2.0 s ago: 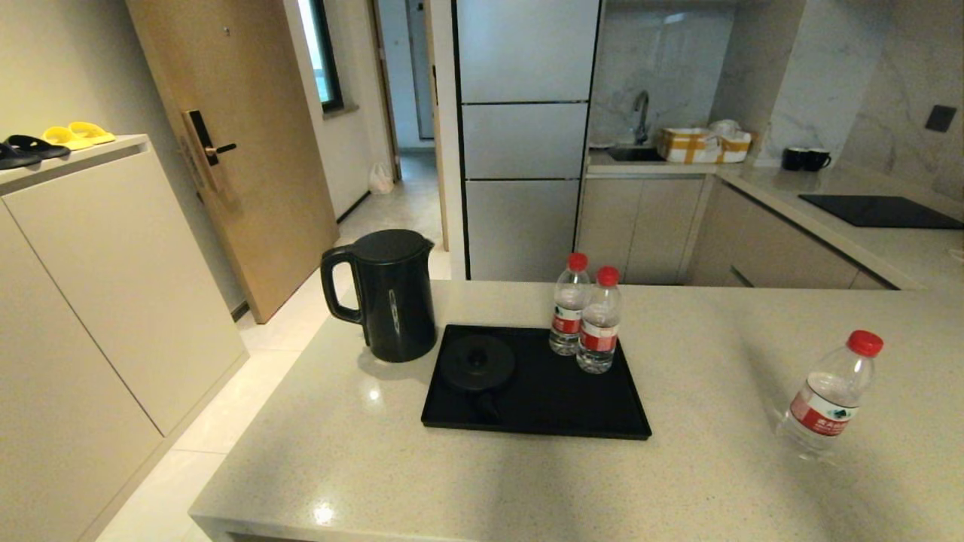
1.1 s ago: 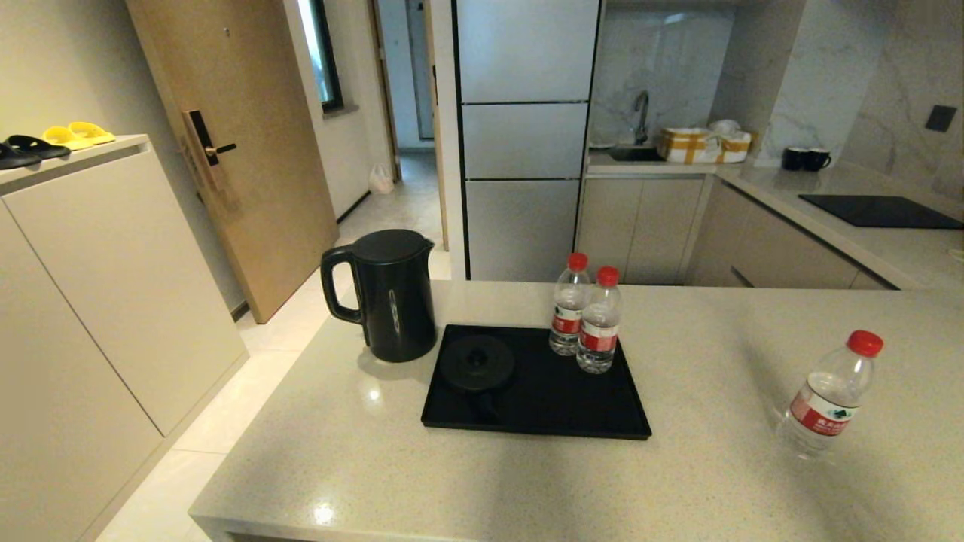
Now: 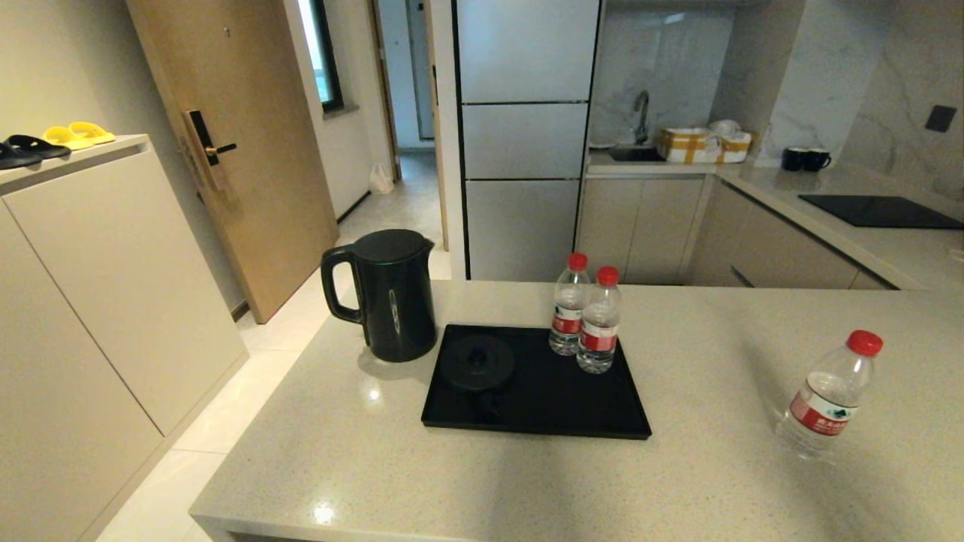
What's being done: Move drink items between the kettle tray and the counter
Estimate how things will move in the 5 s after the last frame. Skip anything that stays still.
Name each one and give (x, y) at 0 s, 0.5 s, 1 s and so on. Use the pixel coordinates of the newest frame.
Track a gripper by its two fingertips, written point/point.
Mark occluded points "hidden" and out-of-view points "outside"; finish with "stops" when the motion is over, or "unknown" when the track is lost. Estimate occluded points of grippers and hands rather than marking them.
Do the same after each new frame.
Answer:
robot's left gripper: outside (82, 372)/(87, 371) (245, 298)/(248, 298) (297, 305)/(302, 305) (290, 308)/(328, 307) (296, 292)/(344, 297) (289, 281)/(341, 284) (290, 286)/(342, 289) (306, 290)/(330, 291) (326, 299)/(341, 299) (348, 298)/(363, 299)

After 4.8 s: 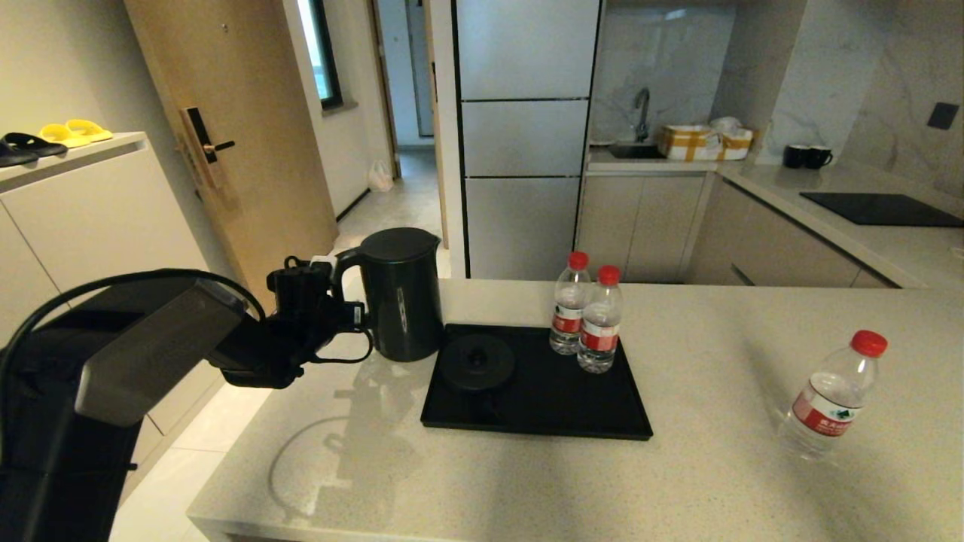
black electric kettle: (395, 294) (410, 305) (424, 304) (438, 301) (456, 302) (482, 311) (487, 300) (491, 294) (488, 290) (488, 285) (492, 279)
robot's left gripper: (342, 302)/(356, 303) (352, 287)/(366, 288) (348, 278)/(363, 278) (345, 266)/(360, 264) (394, 270)/(409, 268) (420, 280)/(435, 279) (422, 265)/(437, 264) (425, 259)/(440, 258) (423, 257)/(438, 256) (422, 249)/(437, 248) (428, 242)/(443, 241)

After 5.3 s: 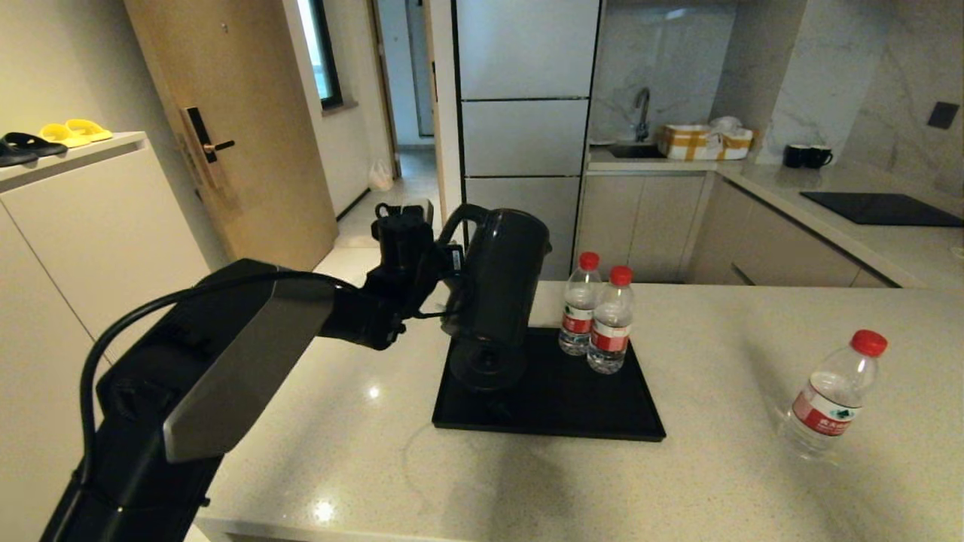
black electric kettle: (494, 275) (496, 277) (498, 279) (500, 282) (498, 289) (497, 297) (493, 302) (487, 303) (480, 304) stops
robot's left gripper: (434, 239)/(449, 239) (437, 234)/(452, 233) (439, 244)/(454, 244) (439, 262)/(451, 262) (441, 263)/(453, 265) (430, 271)/(441, 272) (418, 274)/(430, 275) (415, 300)/(427, 302) stops

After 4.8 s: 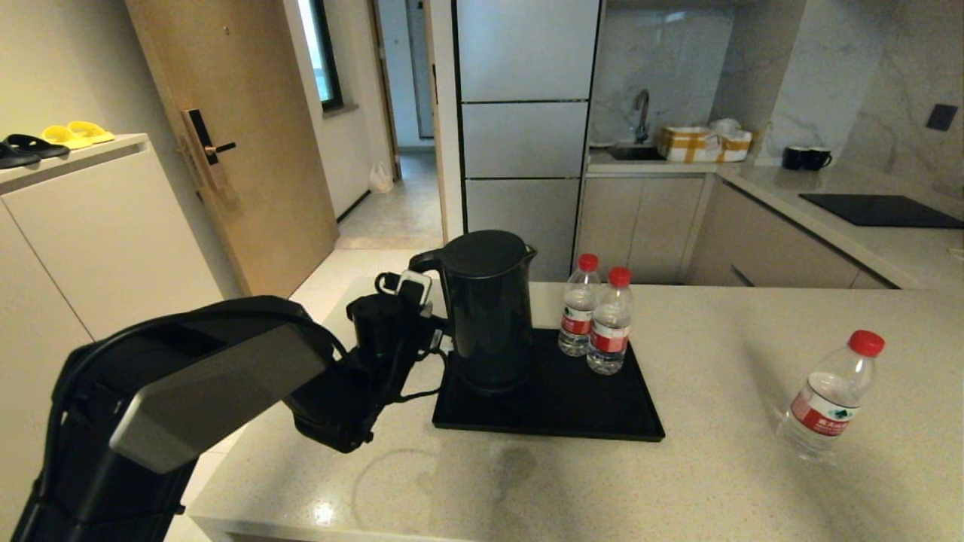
robot's left gripper: (415, 307)/(427, 311) (416, 296)/(428, 300) (415, 298)/(427, 302) (410, 315)/(421, 319) (402, 315)/(432, 325) (398, 306)/(440, 320) (396, 305)/(444, 320) (387, 289)/(441, 304) (377, 281)/(436, 295) (356, 278)/(421, 290) (316, 271)/(402, 282)

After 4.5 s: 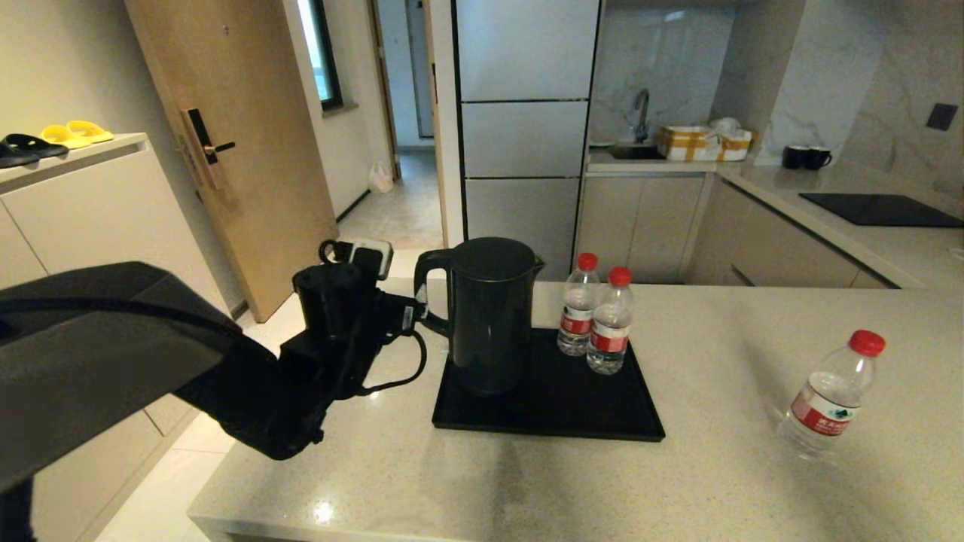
robot's left gripper: (353, 277)/(420, 289) (310, 271)/(399, 282) (140, 308)/(209, 308) outside outside outside outside stops

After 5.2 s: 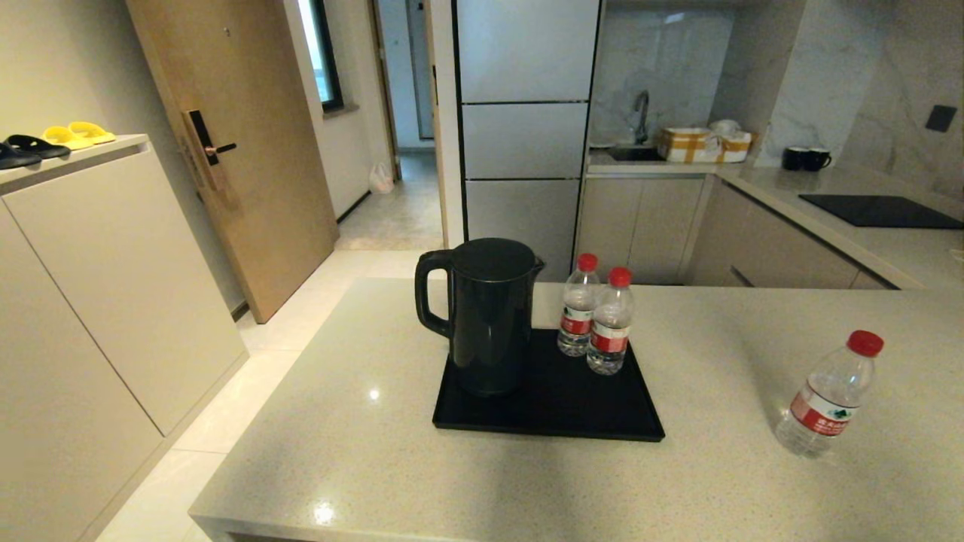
red-capped water bottle: (828, 397) (828, 397) (828, 397) (828, 397) (828, 397) (828, 397) (828, 397) (826, 395) (825, 394) (825, 390) (806, 386)
robot's right gripper: outside outside (925, 462)/(928, 463) (861, 428)/(871, 430) (813, 426)/(871, 445) (799, 433)/(877, 460) (784, 423)/(864, 453) (763, 400)/(840, 427) (769, 380)/(846, 405) (773, 384)/(831, 402) (781, 393)/(818, 404)

